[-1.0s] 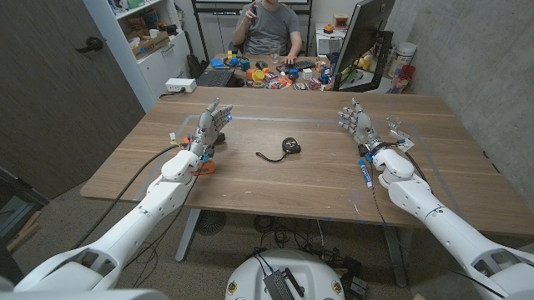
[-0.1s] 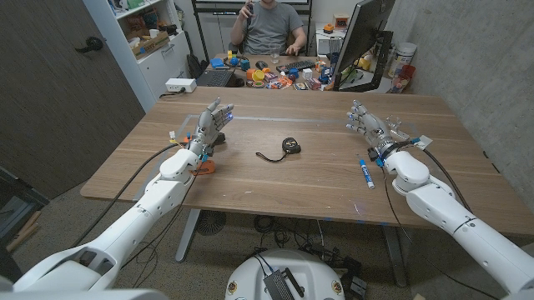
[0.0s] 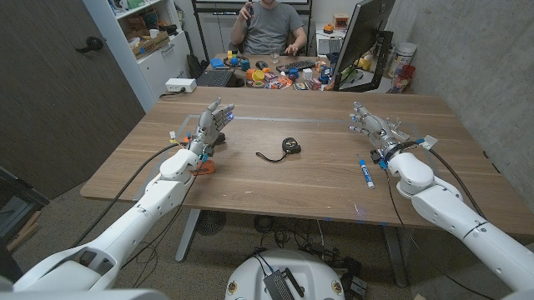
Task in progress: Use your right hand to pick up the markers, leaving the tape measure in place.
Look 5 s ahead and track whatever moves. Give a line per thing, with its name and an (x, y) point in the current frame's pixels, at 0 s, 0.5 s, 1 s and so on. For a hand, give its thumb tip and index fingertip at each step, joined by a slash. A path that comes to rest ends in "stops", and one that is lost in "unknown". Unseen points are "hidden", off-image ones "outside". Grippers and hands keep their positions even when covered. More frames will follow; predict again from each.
left robot hand: (219, 97)/(233, 105) (223, 98)/(236, 104) (226, 100)/(240, 107) (228, 101)/(242, 108) (230, 101)/(243, 108) stops
right robot hand: (355, 103)/(355, 109) (357, 123)/(367, 129) (360, 138)/(376, 133) (361, 148)/(378, 143) (361, 157)/(380, 154) (361, 165)/(381, 162) (360, 167)/(378, 165) (358, 170)/(375, 167) (358, 173)/(372, 169) (360, 176)/(370, 170) (362, 176)/(370, 169)

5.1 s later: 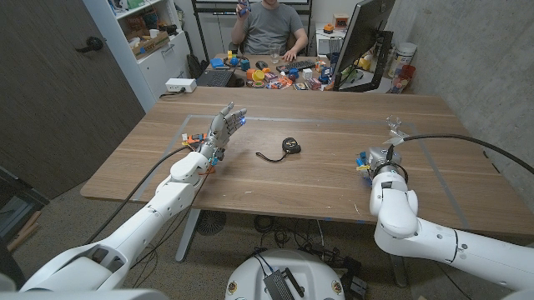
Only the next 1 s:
blue marker: (367, 172) (376, 156) (385, 132)
right robot hand: (363, 175)/(370, 168) (374, 159)/(379, 151) (384, 135)/(388, 127)

